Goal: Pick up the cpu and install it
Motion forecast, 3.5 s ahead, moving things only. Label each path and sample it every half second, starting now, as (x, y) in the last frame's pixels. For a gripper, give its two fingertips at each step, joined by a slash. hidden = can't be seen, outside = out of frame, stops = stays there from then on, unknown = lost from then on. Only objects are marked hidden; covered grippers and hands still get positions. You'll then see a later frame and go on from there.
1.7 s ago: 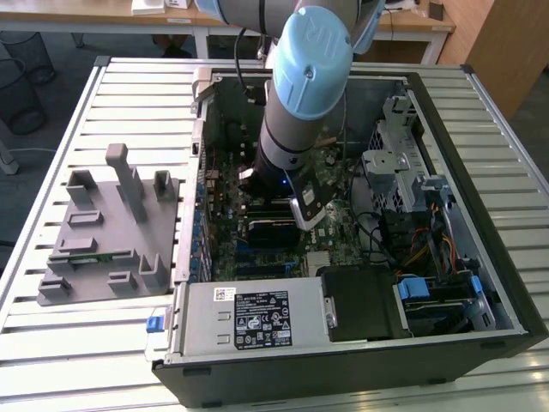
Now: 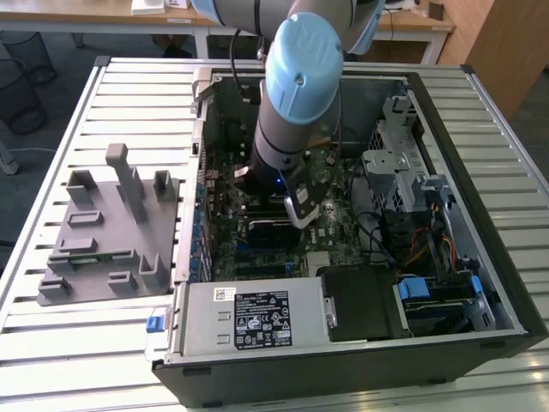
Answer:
gripper: (250, 218)/(249, 218) (248, 217)/(248, 217) (247, 217)/(246, 217) (246, 215)/(245, 215) (245, 211)/(245, 211) (245, 206)/(245, 206) (245, 204)/(245, 204) (245, 198)/(245, 198)

